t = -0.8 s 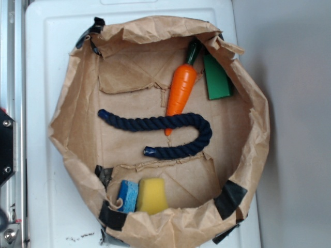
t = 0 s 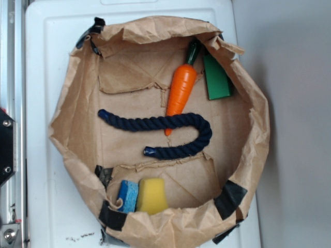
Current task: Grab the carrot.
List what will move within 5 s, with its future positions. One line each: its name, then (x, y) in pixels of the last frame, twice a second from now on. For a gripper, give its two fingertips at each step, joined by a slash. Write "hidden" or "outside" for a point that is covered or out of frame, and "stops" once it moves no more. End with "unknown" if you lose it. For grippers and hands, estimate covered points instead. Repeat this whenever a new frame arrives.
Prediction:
orange toy carrot: (182, 87) hidden hidden hidden hidden (182, 87) (182, 87) (182, 87) (182, 87) (179, 89) (173, 93)
black robot gripper: outside outside (169, 158)/(145, 114) (169, 158)/(146, 114) (177, 149)/(152, 106) (196, 135)/(171, 95) (202, 126)/(176, 88) (191, 119)/(164, 81) (191, 117)/(163, 80) (204, 119)/(176, 82) (208, 121)/(180, 82)

